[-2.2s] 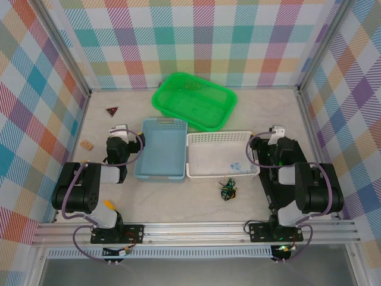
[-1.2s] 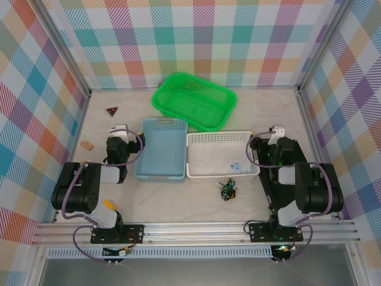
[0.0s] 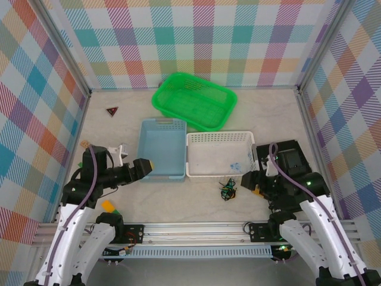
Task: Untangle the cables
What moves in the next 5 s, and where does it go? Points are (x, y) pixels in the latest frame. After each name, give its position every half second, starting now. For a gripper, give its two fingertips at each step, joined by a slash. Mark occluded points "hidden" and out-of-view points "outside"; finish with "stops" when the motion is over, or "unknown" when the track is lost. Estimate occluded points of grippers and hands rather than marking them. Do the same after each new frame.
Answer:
tangled cable bundle: (228, 190) (228, 190) (228, 191) (228, 192) (228, 194) (213, 168) (204, 130) (203, 116) (205, 114) (207, 110) (210, 107)
yellow cable: (229, 190) (229, 190) (229, 191) (229, 192) (229, 194) (216, 163) (209, 121) (210, 107) (211, 105) (213, 102) (215, 100)
black cable: (228, 190) (228, 190) (228, 191) (228, 192) (228, 194) (213, 168) (203, 130) (202, 117) (204, 114) (207, 111) (210, 108)
robot's left gripper: (141, 170)/(153, 167) (151, 182)/(165, 179) (152, 181)/(167, 178) (151, 180)/(166, 178) (149, 179)/(164, 177) (154, 160)/(168, 164) (165, 127)/(175, 144) (184, 119)/(191, 136) (198, 115)/(202, 127) (199, 114)/(199, 114) (207, 115)/(207, 115)
robot's right gripper: (242, 184)/(254, 190) (229, 193)/(244, 195) (224, 186)/(239, 187) (225, 188)/(237, 188) (231, 188)/(236, 188) (220, 167)/(224, 166) (212, 113)/(214, 112) (210, 111)/(211, 110) (209, 111)/(210, 110) (218, 100)/(223, 101) (221, 110)/(223, 113)

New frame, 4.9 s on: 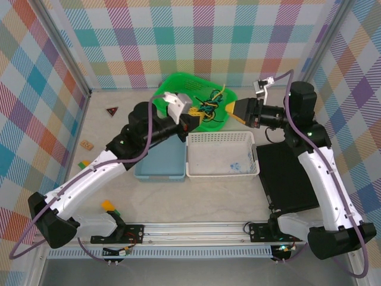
tangled cable bundle: (210, 107) (213, 106) (217, 106) (219, 105) (219, 105) (220, 105) (220, 106) (221, 108) (220, 111) (220, 116) (217, 125)
yellow cable: (214, 100) (218, 100) (222, 101) (224, 101) (224, 100) (225, 101) (225, 102) (225, 104) (225, 107) (224, 111) (221, 122)
black cable: (210, 108) (213, 107) (217, 106) (219, 105) (219, 105) (220, 105) (220, 106) (221, 108) (220, 112) (220, 118) (217, 127)
robot's left gripper: (202, 113)/(202, 113) (210, 114)/(211, 114) (210, 113)/(210, 114) (210, 112)/(211, 112) (211, 113)/(212, 113) (214, 116)/(214, 117) (212, 115)/(213, 116) (212, 116)/(213, 116) (213, 121)/(214, 122) (208, 120)/(209, 120) (208, 129)/(208, 130)
robot's right gripper: (226, 108)/(229, 111) (217, 110)/(219, 115) (216, 109)/(218, 115) (219, 109)/(222, 116) (219, 109)/(222, 116) (215, 111)/(218, 117) (219, 117)/(220, 119) (226, 121)/(226, 121) (234, 124)/(234, 124) (233, 121)/(239, 126) (238, 119)/(246, 118)

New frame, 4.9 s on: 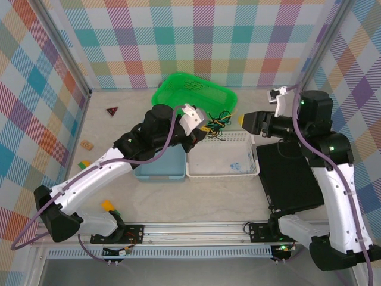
tangled cable bundle: (217, 124) (218, 131) (218, 135) (213, 138) (212, 141) (213, 144) (214, 146) (214, 146) (211, 138) (212, 131) (212, 130)
yellow cable: (221, 120) (221, 127) (220, 132) (217, 135) (216, 139) (216, 143) (216, 146) (216, 145) (214, 138) (214, 132) (213, 130)
black cable: (217, 126) (218, 133) (218, 136) (213, 139) (212, 142) (213, 145) (214, 147) (214, 146) (211, 138) (211, 132) (211, 130)
robot's left gripper: (208, 128)/(208, 128) (210, 134)/(210, 134) (207, 136)/(207, 137) (203, 137)/(203, 138) (203, 147)/(203, 148) (209, 147)/(209, 147) (209, 147)/(209, 147) (209, 137)/(212, 149) (192, 129)/(201, 138) (201, 125)/(206, 125) (209, 128)/(210, 128)
robot's right gripper: (240, 118)/(248, 117) (235, 120)/(242, 121) (237, 125)/(248, 121) (239, 145)/(248, 130) (240, 155)/(243, 133) (229, 156)/(227, 135) (226, 145)/(226, 142) (226, 146)/(226, 144) (223, 141)/(223, 139) (220, 135)/(221, 133) (219, 135)/(220, 133)

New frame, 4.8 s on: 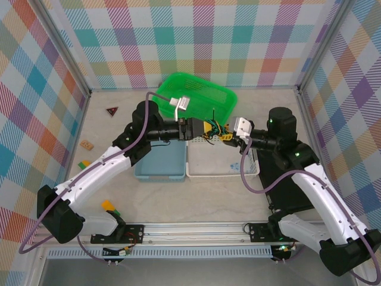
tangled cable bundle: (213, 129) (211, 130) (208, 127) (205, 124) (202, 131) (202, 138) (204, 140) (203, 141) (193, 145) (192, 149) (192, 152)
yellow cable: (214, 130) (212, 130) (208, 128) (204, 125) (201, 131) (200, 138) (203, 139) (202, 140) (193, 144) (192, 147) (192, 151)
black cable: (212, 130) (210, 130) (207, 128) (204, 125) (201, 131) (201, 139) (203, 140) (202, 141) (193, 145) (191, 149) (191, 152)
robot's left gripper: (208, 128)/(212, 129) (205, 128)/(206, 128) (197, 124)/(198, 125) (198, 122)/(199, 123) (192, 122)/(193, 123) (196, 134)/(197, 136) (198, 135)/(198, 137) (195, 137)/(195, 138) (187, 142)/(188, 143) (182, 145)/(182, 146) (185, 148)/(185, 149)
robot's right gripper: (219, 134)/(220, 132) (216, 136)/(217, 135) (211, 132)/(212, 131) (212, 128)/(213, 128) (229, 126)/(234, 123) (230, 136)/(235, 132) (225, 138)/(225, 138) (237, 131)/(237, 131) (264, 124)/(265, 124) (248, 126)/(256, 125) (219, 161)/(221, 144)

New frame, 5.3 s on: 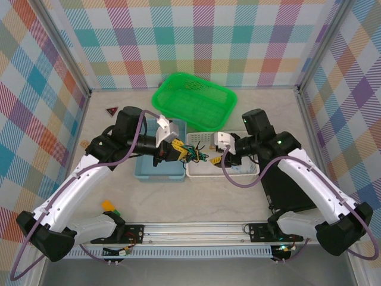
tangled cable bundle: (193, 154) (194, 154) (197, 144) (188, 157) (174, 148) (166, 144) (169, 145) (174, 147) (180, 152) (187, 157) (188, 163)
yellow cable: (193, 153) (196, 151) (207, 134) (238, 118) (237, 106) (227, 116) (226, 148) (230, 157) stops
black cable: (192, 154) (193, 154) (197, 144) (188, 157) (174, 148) (166, 144) (169, 145) (174, 147) (180, 152) (187, 157) (188, 162)
robot's left gripper: (186, 150)/(186, 151) (187, 150)/(187, 152) (188, 144)/(188, 145) (183, 155)/(183, 157) (165, 143)/(166, 144) (159, 142)/(160, 142) (162, 141)/(163, 141) (171, 150)/(172, 151) (183, 159)/(183, 160) (183, 158)/(183, 159) (179, 161)/(180, 162)
robot's right gripper: (212, 161)/(212, 149) (209, 146)/(210, 146) (222, 130)/(223, 130) (262, 121)/(262, 121) (259, 120)/(260, 120) (242, 126)/(242, 126) (233, 145)/(246, 146) (219, 143)/(225, 141) (195, 153)/(198, 150) (195, 149)/(195, 149) (223, 130)/(223, 130)

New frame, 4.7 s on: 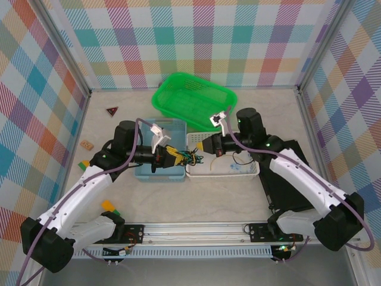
tangled cable bundle: (190, 159) (187, 165) (187, 168) (189, 167) (191, 164) (194, 158) (197, 157) (199, 156) (199, 154) (199, 152) (198, 147)
black cable: (190, 159) (187, 165) (187, 168) (189, 167) (192, 164) (196, 157) (201, 153) (209, 150) (213, 147) (216, 144) (218, 139)
robot's left gripper: (181, 157)/(182, 158) (178, 165)/(179, 166) (180, 165)/(180, 166) (183, 164)/(183, 165) (184, 162)/(184, 164) (184, 158)/(184, 159) (185, 157)/(185, 158) (184, 163)/(184, 164) (180, 161)/(180, 161) (175, 159)/(175, 160) (175, 156)/(176, 157)
robot's right gripper: (200, 144)/(200, 144) (235, 124)/(235, 124) (203, 149)/(209, 145) (192, 154)/(194, 152) (198, 148)/(198, 147) (208, 138)/(208, 138) (225, 133)/(225, 133) (243, 126)/(243, 126) (262, 123)/(262, 123) (270, 122)/(270, 122) (273, 119)/(273, 119)

